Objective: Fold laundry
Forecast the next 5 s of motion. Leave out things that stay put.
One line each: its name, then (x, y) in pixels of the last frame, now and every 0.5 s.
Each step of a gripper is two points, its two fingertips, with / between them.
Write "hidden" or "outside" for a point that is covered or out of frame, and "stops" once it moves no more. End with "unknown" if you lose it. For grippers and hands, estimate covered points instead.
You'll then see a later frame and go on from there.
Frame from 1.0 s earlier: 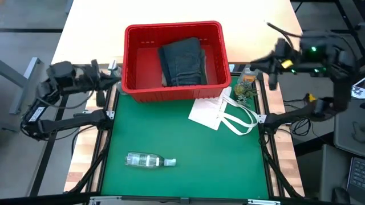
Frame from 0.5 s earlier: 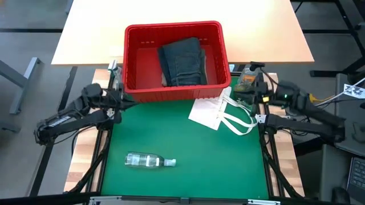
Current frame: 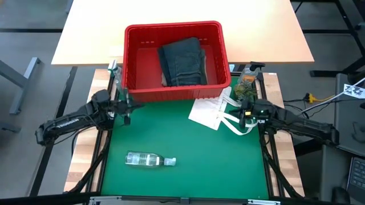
left gripper: (144, 106)/(144, 104) (139, 101)/(138, 100) (136, 104)/(135, 103) (136, 107)/(136, 106) (136, 107)/(136, 106) (141, 111)/(140, 110) (142, 112)/(142, 111) (143, 113)/(143, 112) stops

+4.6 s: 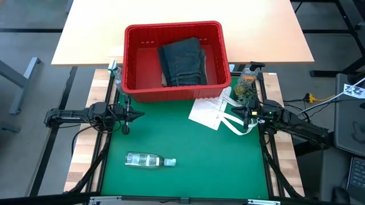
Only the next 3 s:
right gripper: (230, 109)/(230, 110) (230, 110)/(230, 112) (230, 113)/(230, 115) (228, 120)/(228, 121) stops

